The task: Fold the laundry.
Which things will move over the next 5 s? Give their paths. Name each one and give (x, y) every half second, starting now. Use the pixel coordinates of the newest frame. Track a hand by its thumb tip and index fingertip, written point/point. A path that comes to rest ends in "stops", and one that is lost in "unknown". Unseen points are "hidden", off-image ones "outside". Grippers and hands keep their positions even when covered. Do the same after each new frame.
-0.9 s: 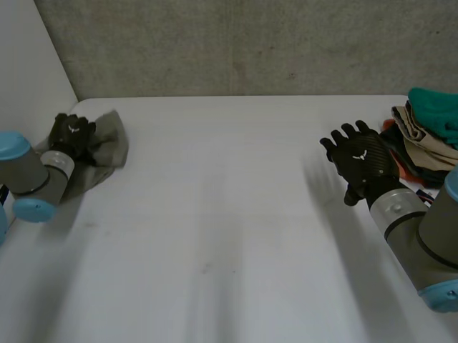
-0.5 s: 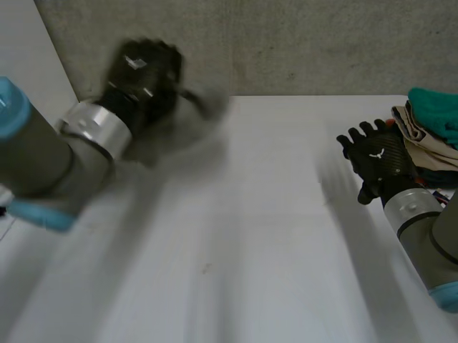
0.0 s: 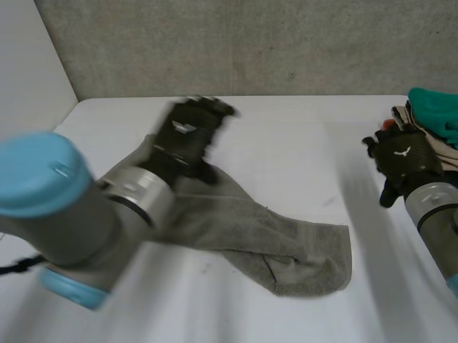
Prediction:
grey towel: (210, 217) (210, 217) (212, 216) (182, 152) (211, 54) (236, 145) (243, 209) (241, 190) (241, 186) (260, 189) (275, 191)
left robot hand: (215, 180)/(236, 113) (72, 204)/(96, 159) (87, 181)/(104, 154) (49, 13)/(63, 2) outside (102, 159)/(114, 136) (88, 239)/(113, 207) (129, 177)/(145, 129) (137, 167)/(151, 108) (137, 169)/(152, 107) (133, 163)/(145, 93)
right robot hand: (385, 204)/(364, 141) (328, 241)/(303, 186) (333, 219)/(309, 164) (273, 212)/(260, 175) outside (365, 169)/(347, 138) (408, 222)/(375, 195) (355, 155)/(341, 120) (367, 193)/(349, 150) (408, 198)/(393, 171) (333, 144)/(311, 107)

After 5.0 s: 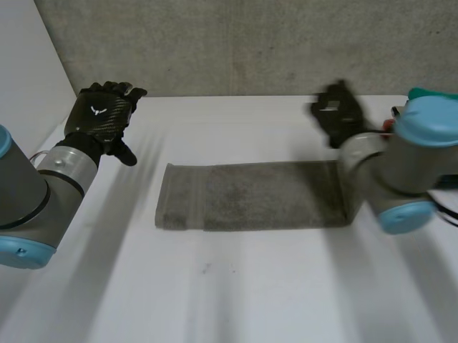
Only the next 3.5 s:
grey towel: (275, 191) (275, 191) (275, 191) (271, 191) (245, 194) (230, 195) stops
left robot hand: (133, 163)/(145, 93) (137, 161)/(150, 90) (149, 170)/(163, 100) (152, 171)/(167, 101) (142, 163)/(154, 91) (176, 176)/(193, 107) (196, 185)/(211, 125) (165, 171)/(170, 119)
right robot hand: (333, 144)/(311, 107) (250, 174)/(221, 123) (335, 174)/(318, 130) (354, 161)/(345, 133) (255, 189)/(233, 167) (245, 217)/(219, 181) (294, 219)/(275, 177) (294, 217)/(276, 184)

